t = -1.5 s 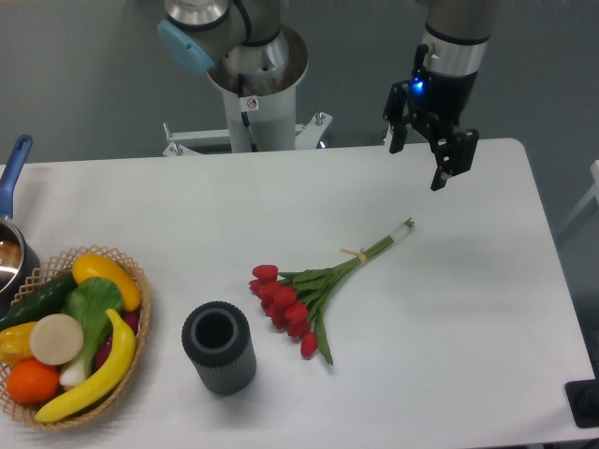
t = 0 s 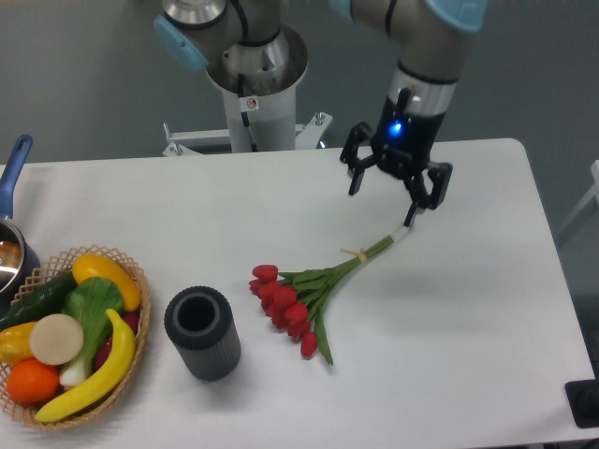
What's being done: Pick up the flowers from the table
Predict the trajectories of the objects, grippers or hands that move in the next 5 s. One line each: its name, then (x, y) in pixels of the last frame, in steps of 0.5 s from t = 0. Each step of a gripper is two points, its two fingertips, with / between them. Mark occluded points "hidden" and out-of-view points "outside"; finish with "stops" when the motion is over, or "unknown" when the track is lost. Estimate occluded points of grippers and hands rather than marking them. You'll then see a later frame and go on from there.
gripper: (405, 221)/(354, 194) (385, 256)/(335, 228) (373, 267)/(328, 235) (359, 272)/(328, 232) (354, 289)/(322, 252) (350, 288)/(318, 253) (347, 294)/(312, 262) (337, 299)/(304, 266) (336, 299)/(305, 267) (332, 297)/(307, 271) (328, 293)/(311, 277)

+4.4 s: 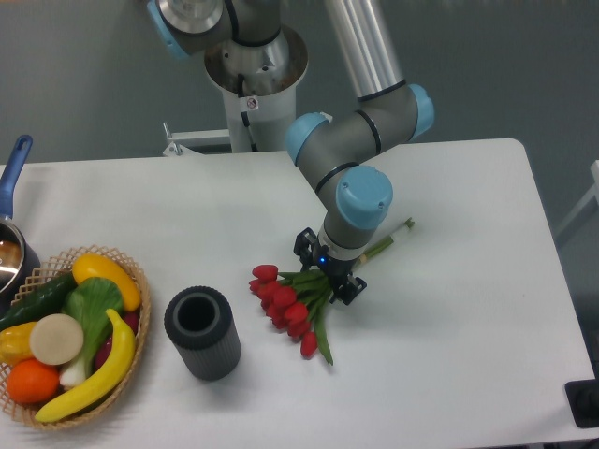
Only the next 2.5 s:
red tulip bouquet: (314, 289) (315, 289) (316, 288) (318, 285) (326, 276) (347, 261)
gripper: (335, 299)/(305, 269) (329, 295)/(311, 276) (327, 292)/(312, 278) (330, 290)/(316, 276) (341, 282)/(323, 268) (372, 272)/(349, 258)

